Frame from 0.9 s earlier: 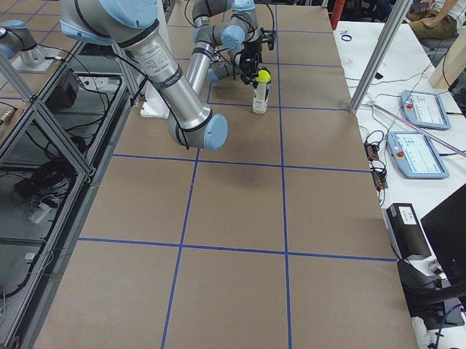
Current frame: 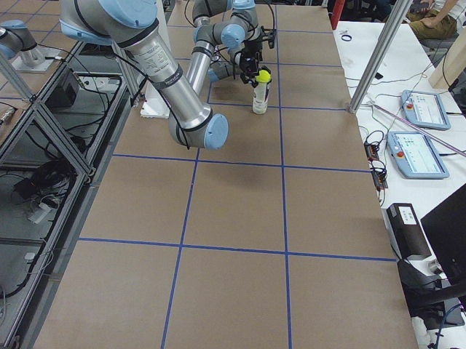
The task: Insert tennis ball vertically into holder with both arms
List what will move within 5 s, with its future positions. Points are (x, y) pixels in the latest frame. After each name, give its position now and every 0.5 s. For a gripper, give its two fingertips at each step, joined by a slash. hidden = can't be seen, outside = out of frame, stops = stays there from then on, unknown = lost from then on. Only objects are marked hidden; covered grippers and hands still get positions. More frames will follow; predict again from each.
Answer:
yellow tennis ball: (263, 76) (262, 82) (261, 87) (261, 93) stops
robot's left gripper: (270, 82)/(256, 88) (271, 82)/(256, 87) (270, 82)/(256, 87) (270, 82)/(256, 88) (270, 82)/(256, 88) (270, 82)/(256, 87) (270, 77)/(255, 82) (273, 67)/(258, 72) (286, 55)/(272, 61) (299, 37)/(289, 46) (305, 15)/(297, 25)
robot's right gripper: (261, 63)/(258, 76) (263, 64)/(260, 77) (263, 69)/(262, 75) (264, 74)/(264, 74) (265, 69)/(265, 69) (282, 54)/(280, 63) (296, 67)/(296, 83) (299, 84)/(301, 99) (303, 122)/(308, 138) (307, 167)/(314, 187) (301, 199)/(310, 222)

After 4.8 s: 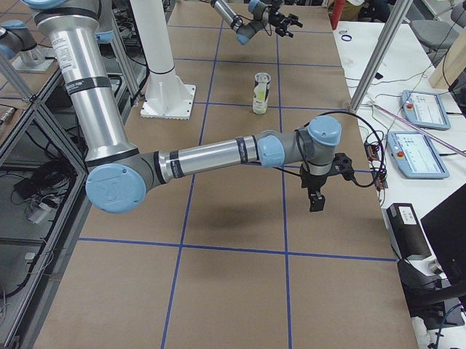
robot's left gripper: (303, 24)/(294, 33) outside/(301, 9) outside outside outside outside outside outside outside stops
robot's right gripper: (304, 193)/(312, 215) (297, 204)/(305, 228) (296, 205)/(304, 228) (296, 204)/(304, 228) (296, 205)/(303, 228) (288, 213)/(295, 237) (285, 216)/(291, 240) stops

